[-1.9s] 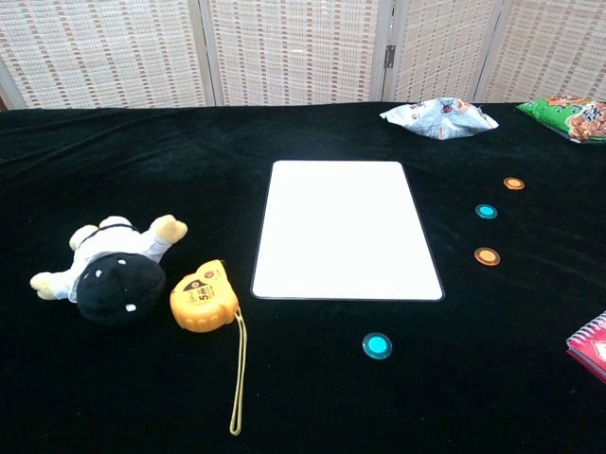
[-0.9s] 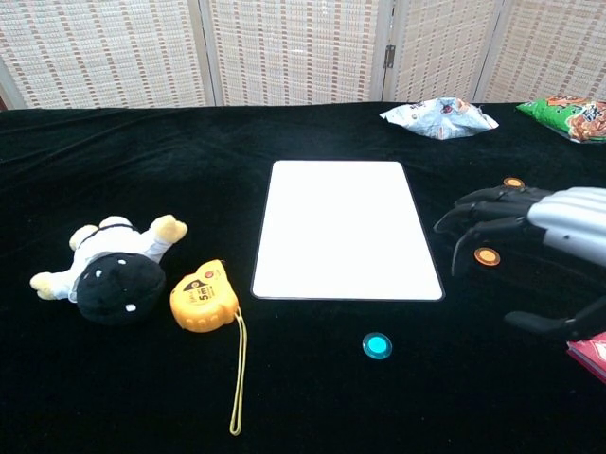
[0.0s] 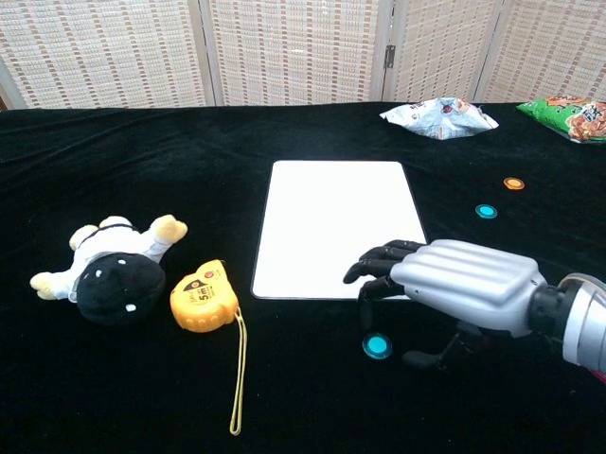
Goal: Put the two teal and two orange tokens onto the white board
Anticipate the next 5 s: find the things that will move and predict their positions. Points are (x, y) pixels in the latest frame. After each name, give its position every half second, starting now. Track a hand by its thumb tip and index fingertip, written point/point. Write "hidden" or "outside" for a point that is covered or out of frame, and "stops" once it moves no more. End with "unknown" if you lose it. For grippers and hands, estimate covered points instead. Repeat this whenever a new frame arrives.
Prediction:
teal round token: (377, 345) (377, 345) (375, 345) (383, 291) (372, 250) (365, 245) (361, 248) stops
teal round token: (486, 211) (486, 211) (486, 211) hidden hidden hidden hidden (486, 211) (486, 211) (488, 212) (466, 211)
five-fingered robot hand: (406, 358)/(366, 327) (397, 361)/(358, 331) (389, 359)/(360, 338) (393, 306)/(368, 284) (380, 263)/(360, 244) (427, 233)/(405, 210) (484, 212)/(461, 186) (509, 221)/(492, 197) (496, 221)/(481, 204) (494, 221)/(480, 207) (472, 222)/(457, 206)

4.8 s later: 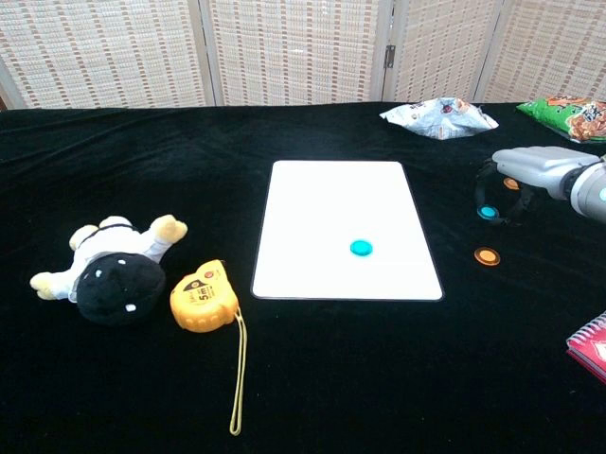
teal round token: (488, 212) (433, 210) (377, 252) (374, 262) (370, 265) stops
orange round token: (487, 256) (487, 256) (487, 256) (487, 256) hidden (487, 256) (487, 256) (487, 256) (481, 243) (465, 208) (408, 186)
five-fingered robot hand: (493, 221)/(480, 207) (440, 222)/(421, 203) (387, 264)/(365, 246) (384, 274)/(362, 257) (384, 270)/(354, 243) (431, 259)/(392, 223) (501, 262)/(469, 233) (505, 270)/(480, 246) (493, 255)/(473, 235) (475, 220)/(458, 201) (415, 196)/(402, 180)

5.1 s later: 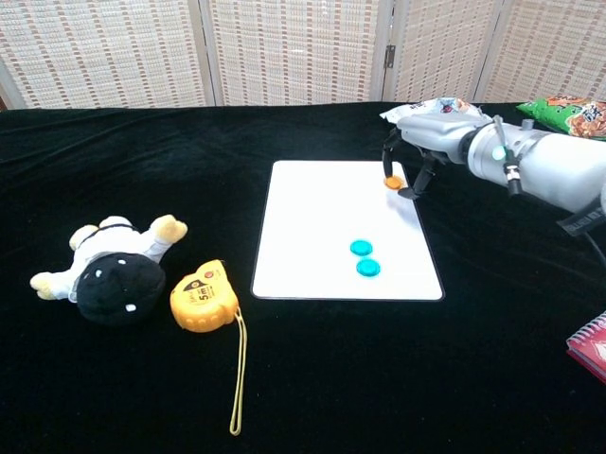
orange round token: (394, 183) (374, 189) stops
orange round token: hidden (513, 184) (513, 184) (513, 184) (513, 184) (514, 184) (512, 186) (484, 181) (412, 183) (384, 192) (381, 195)
five-fingered robot hand: (401, 192)/(389, 176) (394, 178)/(372, 136) (467, 174)/(451, 135) (510, 183)/(499, 145) (518, 187)/(508, 158) (523, 188)/(512, 177) (522, 191)/(509, 179) (493, 188)/(481, 174) (419, 192)/(407, 176) (392, 200)/(380, 186) (390, 201)/(376, 184)

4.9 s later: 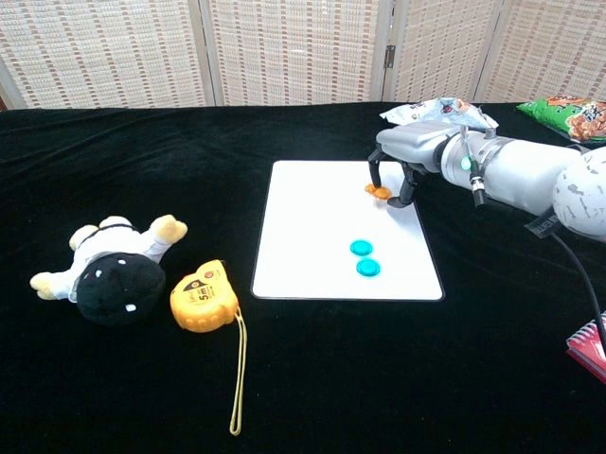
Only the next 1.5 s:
five-fingered robot hand: (390, 201)/(378, 186) (390, 201)/(368, 177) (442, 162)/(419, 131) (590, 166)/(556, 97)

